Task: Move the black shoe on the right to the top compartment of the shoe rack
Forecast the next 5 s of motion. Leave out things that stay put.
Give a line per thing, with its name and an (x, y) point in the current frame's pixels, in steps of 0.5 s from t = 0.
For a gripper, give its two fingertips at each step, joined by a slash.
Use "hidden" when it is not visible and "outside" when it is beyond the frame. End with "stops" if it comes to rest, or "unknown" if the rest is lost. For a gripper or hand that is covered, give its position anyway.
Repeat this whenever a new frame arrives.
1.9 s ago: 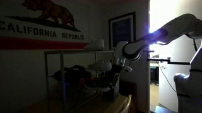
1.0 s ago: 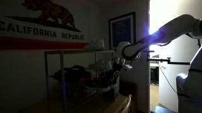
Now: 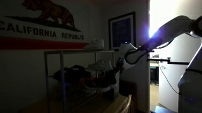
black sneaker with white sole: (105, 82) (105, 82) (105, 82) (105, 82) (105, 82) (105, 82) (106, 82) (106, 82) (106, 82) (111, 81) (118, 78)
gripper: (120, 73)/(114, 76) (121, 72)/(115, 75) (121, 74)/(114, 76) (118, 74)/(110, 76) (116, 76)/(109, 77) (116, 76)/(109, 78) (117, 79)/(110, 81) (116, 80)/(112, 81) (115, 81)/(114, 81) (119, 79)/(118, 79) (125, 75)/(124, 75)

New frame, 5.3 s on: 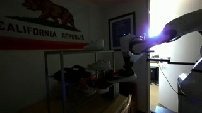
black sneaker with white sole: (122, 76) (130, 69) (130, 56) (128, 44) (121, 38) (109, 39) (103, 42) (102, 43) stops
gripper: (130, 71)/(129, 72) (138, 62)/(137, 63) (139, 49)/(138, 50) (137, 38)/(137, 39) (132, 32)/(131, 33) (118, 37)/(117, 37) (110, 40)/(109, 40) (108, 41)/(107, 42) (110, 42)/(109, 42) (112, 39)/(107, 41) (112, 37)/(105, 40)

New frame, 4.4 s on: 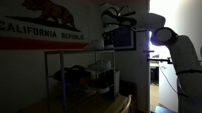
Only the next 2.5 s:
gripper: (112, 40)/(107, 41) (112, 37)/(105, 40) (113, 33)/(106, 36) (114, 30)/(107, 33) (117, 30)/(111, 34) (121, 32)/(117, 34)

